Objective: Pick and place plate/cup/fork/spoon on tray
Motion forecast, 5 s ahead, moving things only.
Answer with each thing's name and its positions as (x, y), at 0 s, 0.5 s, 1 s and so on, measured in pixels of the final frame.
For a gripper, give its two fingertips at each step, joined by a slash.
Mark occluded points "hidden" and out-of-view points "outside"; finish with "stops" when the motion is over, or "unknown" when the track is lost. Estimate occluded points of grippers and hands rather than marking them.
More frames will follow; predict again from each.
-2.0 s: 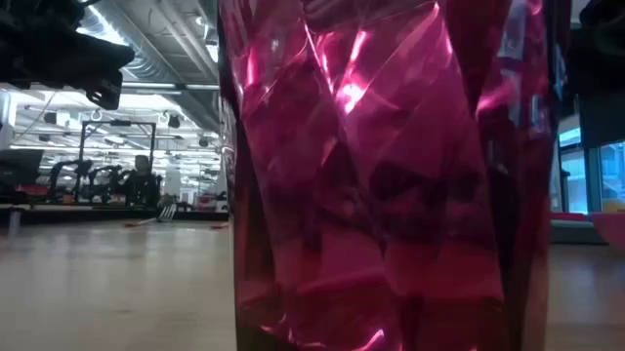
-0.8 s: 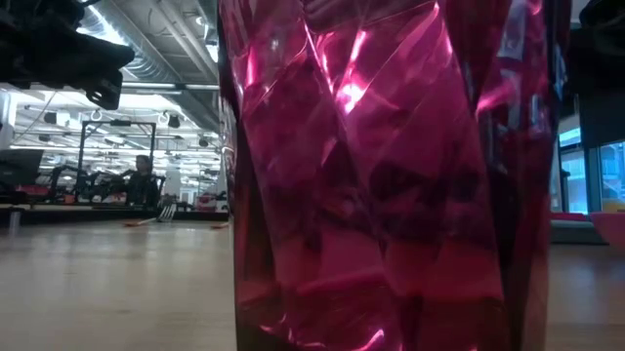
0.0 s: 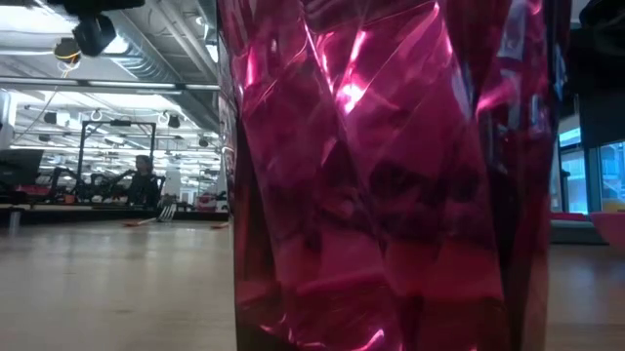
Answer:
robot's left gripper: (146, 6)/(146, 6) (146, 1)/(146, 1) (139, 23)/(139, 23) (161, 32)/(161, 32) (170, 29)/(170, 28) (175, 66)/(182, 64) (199, 123)/(207, 124) (230, 172)/(238, 173) (229, 202)/(236, 203) (231, 203)/(238, 205) (233, 206)/(240, 207)
robot's right gripper: (536, 46)/(535, 46) (536, 45)/(535, 46) (539, 32)/(538, 33) (515, 50)/(514, 50) (510, 50)/(509, 50) (510, 49)/(509, 49) stops

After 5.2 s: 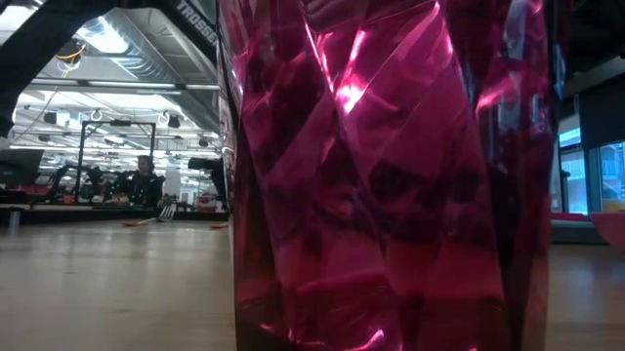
robot's left gripper: (228, 210)/(235, 211) (228, 217)/(235, 218) (227, 218)/(233, 219) (227, 225)/(228, 225) (240, 207)/(240, 207) (289, 173)/(289, 173) (311, 177)/(311, 177) (316, 199)/(316, 199) (317, 217)/(318, 217) stops

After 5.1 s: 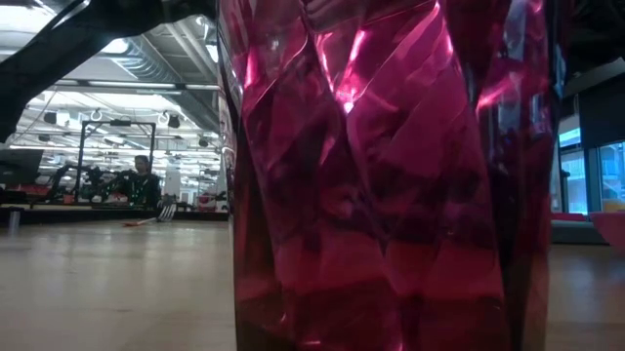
robot's left gripper: (321, 206)/(325, 205) (294, 148)/(298, 149) (278, 125)/(281, 125) (266, 120)/(269, 120) (223, 114)/(226, 114) (155, 136)/(159, 137) (155, 163)/(156, 163) (155, 166)/(159, 166) (151, 189)/(156, 190) (153, 196)/(157, 197) (152, 203)/(157, 204)
robot's right gripper: (510, 50)/(510, 50) (510, 49)/(509, 50) (501, 60)/(500, 60) (488, 102)/(488, 102) (478, 84)/(478, 84) (467, 73)/(467, 73) (465, 68)/(465, 69) stops

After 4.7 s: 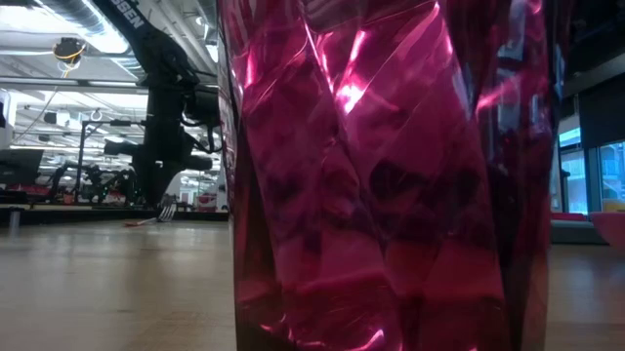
orange-handled fork: (152, 217) (152, 217) (152, 217) (152, 217) (151, 217) (175, 200) (206, 178) hidden hidden hidden hidden
robot's left gripper: (154, 196)/(159, 197) (150, 208)/(155, 209) (157, 208)/(161, 208) (153, 215)/(157, 215) (146, 219)/(148, 219) (162, 214)/(163, 214) (222, 181)/(222, 181) (281, 146)/(281, 146) (325, 165)/(325, 165) (358, 197)/(358, 197) (340, 203)/(340, 203)

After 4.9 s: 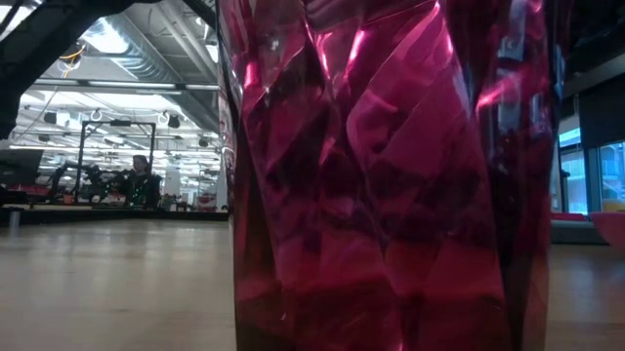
robot's left gripper: (342, 202)/(342, 202) (335, 204)/(335, 204) (332, 205)/(335, 204) (336, 192)/(340, 191) (342, 99)/(344, 98) (299, 83)/(300, 82) (244, 62)/(244, 61) (192, 63)/(192, 62) (182, 59)/(182, 58) (183, 59)/(183, 57) (187, 55)/(187, 53)
robot's right gripper: (465, 76)/(465, 77) (465, 76)/(465, 76) (465, 76)/(465, 76) (468, 74)/(468, 75) (469, 51)/(468, 51) (468, 50)/(468, 51) (480, 73)/(480, 74) (503, 88)/(503, 89) (471, 65)/(471, 66) (501, 68)/(500, 70) (554, 121)/(549, 125)

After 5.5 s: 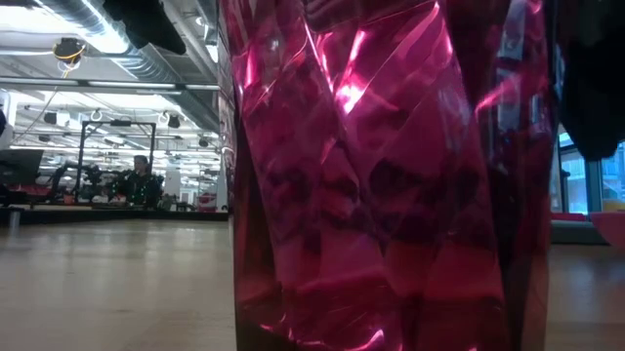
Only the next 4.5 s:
pink plate: (612, 230) (612, 230) (612, 230) (613, 230) (611, 232) (586, 241) (564, 235) (542, 211) (469, 200) hidden
robot's right gripper: (579, 158)/(570, 161) (578, 184)/(567, 186) (593, 206)/(581, 208) (591, 211)/(579, 212) (599, 230)/(586, 230) (543, 228)/(542, 228) (522, 202)/(521, 202) (483, 165)/(482, 165) (454, 166)/(454, 166) (444, 167)/(444, 167)

